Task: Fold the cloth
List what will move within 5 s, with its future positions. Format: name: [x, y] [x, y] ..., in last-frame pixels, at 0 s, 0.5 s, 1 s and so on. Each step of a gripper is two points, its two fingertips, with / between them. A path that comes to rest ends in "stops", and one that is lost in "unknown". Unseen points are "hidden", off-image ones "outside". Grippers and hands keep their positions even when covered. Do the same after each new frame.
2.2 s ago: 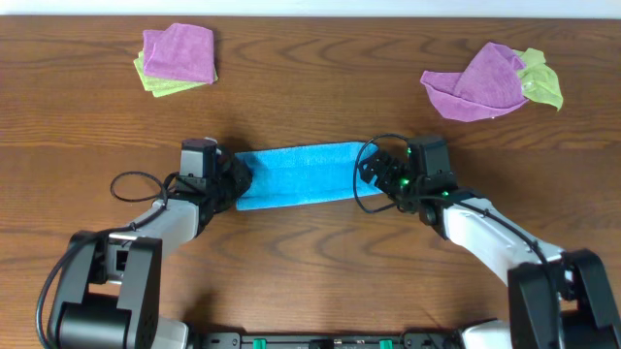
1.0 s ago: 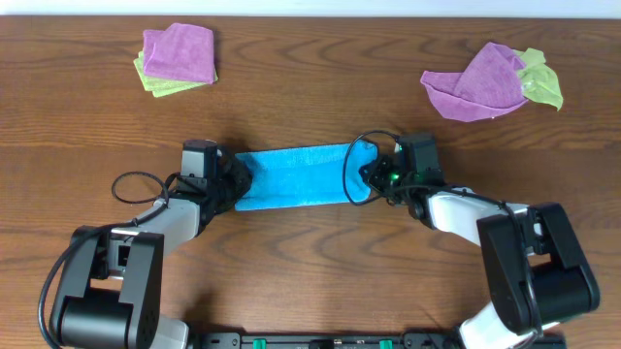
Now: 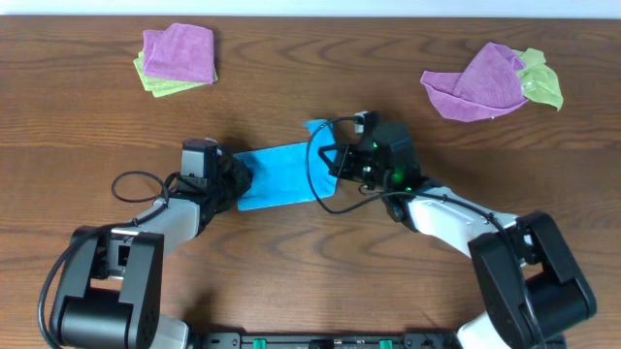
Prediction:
blue cloth: [289, 171] [279, 172] [272, 172] [262, 173] [253, 176] [247, 174] [243, 175] [241, 175] [241, 175] [246, 173] [250, 171]
robot's left gripper: [250, 176]/[250, 175] [252, 174]/[253, 174] [240, 162]/[241, 162] [211, 157]/[211, 157] [200, 163]/[201, 163] [199, 163]/[200, 163] [199, 163]/[200, 163] [194, 163]/[195, 162] [169, 164]/[180, 156] [166, 173]/[200, 149] [182, 178]/[211, 152]
robot's right gripper: [319, 151]/[319, 151] [294, 153]/[294, 153] [278, 159]/[278, 159] [257, 159]/[257, 159] [240, 170]/[240, 170] [235, 163]/[235, 163] [226, 165]/[226, 165] [215, 174]/[228, 171] [205, 182]/[221, 177] [249, 161]/[278, 155] [300, 151]/[334, 139]

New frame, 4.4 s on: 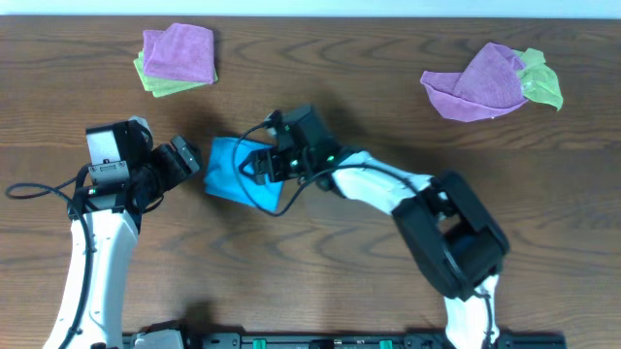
blue cloth: [245, 174] [250, 172] [252, 171] [252, 171] [252, 171] [255, 169] [255, 159] [241, 115] [225, 61] [208, 27] [197, 16]
robot's left gripper: [164, 173]/[198, 150] [179, 174]/[210, 149] [196, 192]/[222, 165] [206, 202]/[227, 172] [214, 203]/[234, 174] [219, 193]/[238, 164] [236, 179]/[242, 169] [242, 155]/[243, 154] [216, 51]/[216, 50] [196, 16]/[197, 15] [186, 4]/[187, 4]
robot's right gripper: [241, 168]/[269, 163] [282, 148]/[317, 138] [381, 174]/[418, 164] [422, 214]/[466, 208] stops

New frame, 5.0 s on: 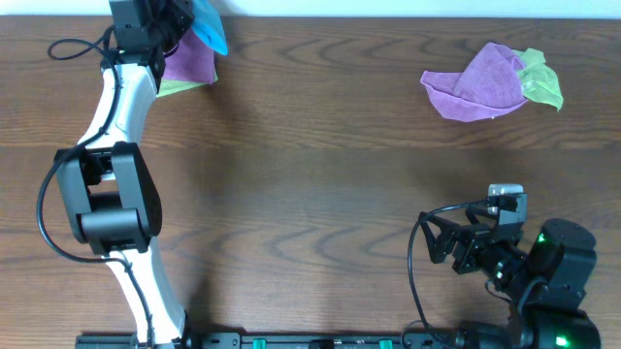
blue cloth: [197, 16] [190, 30] [184, 44] [175, 49] stops
robot's left gripper: [186, 4]/[187, 4] [176, 30]/[177, 29] [170, 54]/[170, 54] [146, 70]/[155, 57] [138, 76]/[163, 48] [124, 82]/[157, 54] [130, 119]/[166, 91] [185, 122]/[226, 105] [219, 144]/[264, 141] [188, 203]/[234, 201] [168, 232]/[217, 235]

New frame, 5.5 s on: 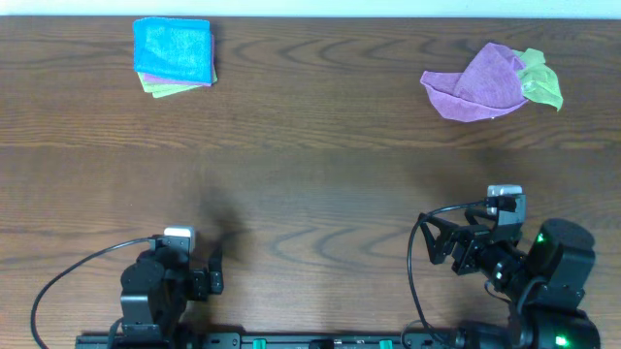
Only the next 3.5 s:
robot's right gripper: [421, 216]/[464, 211] [421, 216]/[464, 211] [421, 216]/[464, 211] [429, 220]/[477, 217] [419, 247]/[468, 232] stops

